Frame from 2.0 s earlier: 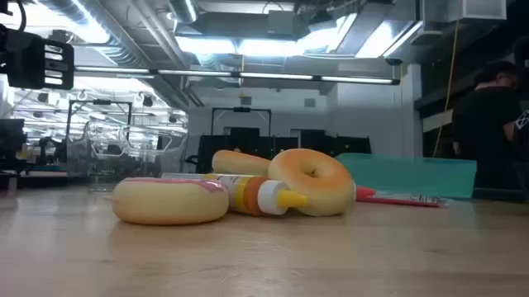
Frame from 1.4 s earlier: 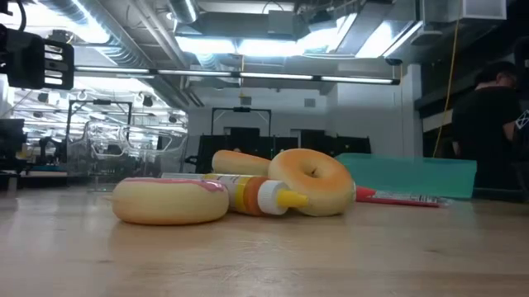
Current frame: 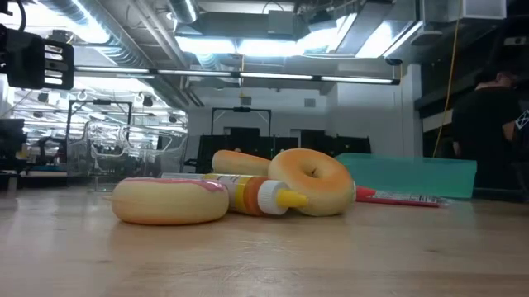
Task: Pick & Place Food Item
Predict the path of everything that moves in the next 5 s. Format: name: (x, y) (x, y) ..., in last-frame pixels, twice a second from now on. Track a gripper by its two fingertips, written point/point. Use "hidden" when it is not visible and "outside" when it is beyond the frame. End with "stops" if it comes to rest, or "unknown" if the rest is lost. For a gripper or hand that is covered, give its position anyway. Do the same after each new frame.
robot's left gripper: (0, 59)/outside (67, 8)/outside (132, 60)/(132, 46) (148, 65)/(140, 46) (149, 75)/(135, 51) (153, 87)/(152, 67) (153, 88)/(154, 72) (155, 77)/(147, 55) (212, 105)/(203, 91) (196, 160)/(182, 154) (175, 193)/(161, 185)
robot's right gripper: outside outside outside outside outside outside outside outside outside/(436, 10) stops

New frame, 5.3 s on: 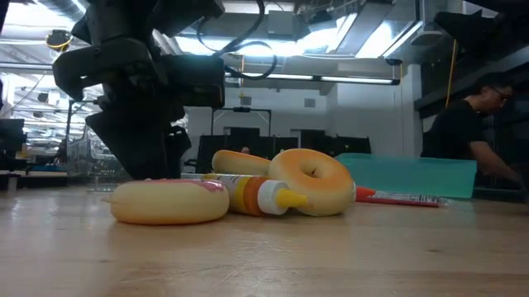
pink frosted donut: (170, 200) (181, 184) (265, 91) (331, 55) (423, 72) (496, 93) (514, 78) (507, 91) (429, 45) (404, 20) (412, 12)
robot's left gripper: (172, 213)/(158, 208) (179, 184)/(178, 183) (262, 97)/(261, 96) (333, 54)/(333, 53) (411, 85)/(412, 84) (495, 95)/(496, 95) (511, 77)/(512, 76) (483, 91)/(484, 91) (372, 39)/(373, 40) (398, 10)/(398, 11) (407, 0)/(408, 1)
robot's right gripper: outside/(436, 12) outside/(436, 11) outside/(436, 10) outside/(438, 5) outside outside outside outside outside outside/(437, 1) outside/(429, 10)

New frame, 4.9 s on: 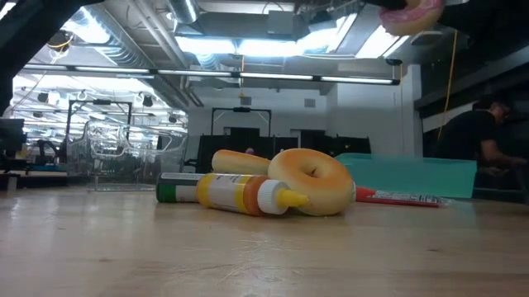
pink frosted donut: (412, 12) (412, 13) (411, 22) (447, 69) (484, 116) (503, 89) (527, 113) hidden hidden hidden hidden
robot's left gripper: (404, 4)/(405, 5) (406, 5)/(406, 5) (374, 24)/(378, 33) (350, 39)/(356, 51) (359, 36)/(364, 47) (358, 35)/(363, 47) (356, 36)/(361, 48) (356, 36)/(362, 48) (357, 36)/(363, 47) (353, 35)/(359, 46) outside
robot's right gripper: outside/(430, 11) outside/(428, 5) (428, 8)/(428, 9) (444, 44)/(443, 45) (500, 113)/(499, 114) (519, 58)/(518, 59) outside outside outside outside outside

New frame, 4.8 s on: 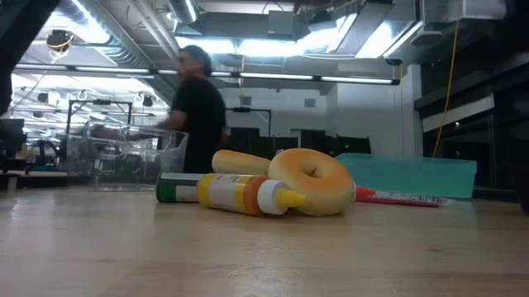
plain bagel: (246, 166) (246, 166) (246, 166) (246, 166) (246, 166) (245, 166) (247, 169) (275, 140) (319, 73) (344, 11) (357, 3)
robot's left gripper: outside outside outside (243, 94)/(245, 80) (252, 146)/(257, 139) (240, 157)/(246, 154) (242, 170)/(247, 168) (268, 148)/(268, 148) (320, 68)/(320, 68) outside outside
robot's right gripper: (488, 54)/(480, 68) outside outside outside outside outside outside outside outside outside outside

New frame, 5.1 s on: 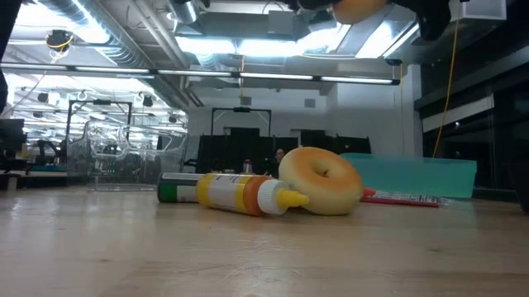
plain bagel: (360, 4) (359, 0) (359, 0) (361, 6) (371, 36) (410, 92) hidden hidden hidden hidden hidden
robot's right gripper: outside outside/(378, 1) outside outside (384, 19)/(384, 20) (420, 87)/(420, 87) (485, 91)/(485, 92) outside outside outside outside

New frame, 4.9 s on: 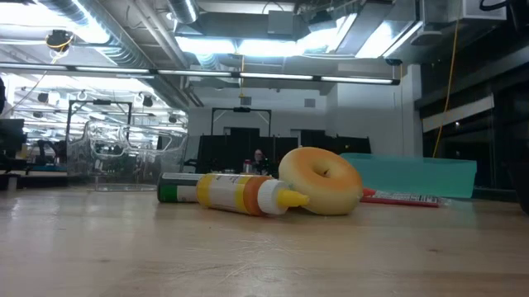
robot's left gripper: outside outside outside outside outside outside outside (308, 0)/outside (308, 0)/outside (307, 2)/outside (306, 6)/(308, 1)

